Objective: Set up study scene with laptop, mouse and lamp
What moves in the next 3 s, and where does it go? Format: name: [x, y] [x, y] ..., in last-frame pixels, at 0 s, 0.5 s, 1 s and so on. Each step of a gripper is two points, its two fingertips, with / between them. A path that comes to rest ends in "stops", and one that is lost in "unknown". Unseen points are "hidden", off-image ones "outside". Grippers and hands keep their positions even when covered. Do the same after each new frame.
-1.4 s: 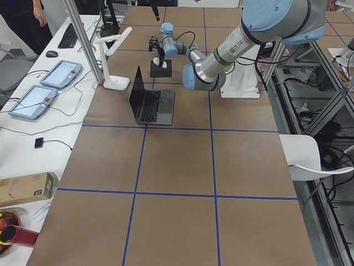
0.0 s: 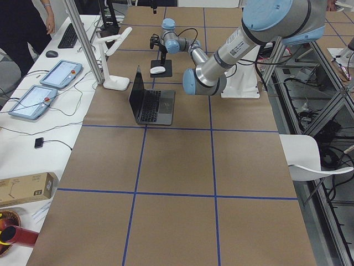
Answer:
robot's left gripper: [161, 66]/[162, 57] [170, 70]/[172, 61] [172, 84]/[176, 74] [170, 107]/[174, 96] [160, 139]/[168, 125] [145, 171]/[153, 155] [145, 192]/[151, 173]
robot's right gripper: [155, 14]/[153, 8] [156, 10]/[154, 5] [159, 7]/[159, 1] [165, 6]/[165, 1] [167, 5]/outside [168, 5]/outside [172, 6]/[172, 1]

